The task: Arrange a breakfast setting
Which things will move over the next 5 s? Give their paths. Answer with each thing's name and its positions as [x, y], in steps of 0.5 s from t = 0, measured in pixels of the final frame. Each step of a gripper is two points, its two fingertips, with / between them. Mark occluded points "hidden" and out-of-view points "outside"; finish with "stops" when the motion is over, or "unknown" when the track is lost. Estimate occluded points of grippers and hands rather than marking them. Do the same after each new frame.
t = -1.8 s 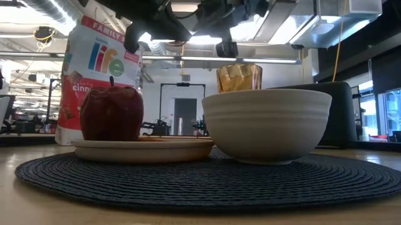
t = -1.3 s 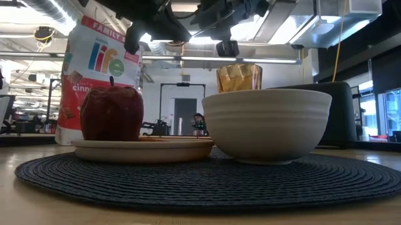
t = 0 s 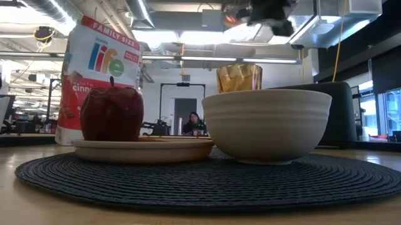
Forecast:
metal spoon: [251, 21] [303, 70] [329, 114] [330, 136] [325, 149] [321, 159] stops
robot's left gripper: outside outside [166, 12]/[168, 9] [169, 18]/[171, 16] [170, 18]/[171, 16] [169, 18]/[170, 16] [167, 21]/[169, 19] [167, 23]/[169, 21] [166, 21]/[168, 18] outside outside
robot's right gripper: [245, 22]/[245, 22] [295, 57]/[295, 57] [309, 113]/[309, 114] [300, 134]/[300, 134] [297, 136]/[304, 144] [295, 124]/[305, 137] [320, 139]/[330, 146] [304, 146]/[314, 153] [292, 115]/[300, 124] outside outside

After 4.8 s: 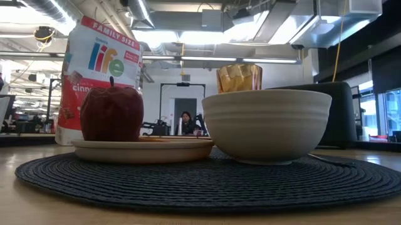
robot's left gripper: outside [129, 21]/[129, 21] [112, 35]/[112, 35] [100, 31]/[100, 31] [101, 41]/[101, 41] [102, 49]/[102, 49] [102, 57]/[102, 57] stops
robot's right gripper: outside outside [318, 5]/[318, 5] [319, 30]/[319, 30] [318, 38]/[318, 38] [317, 56]/[317, 56] stops

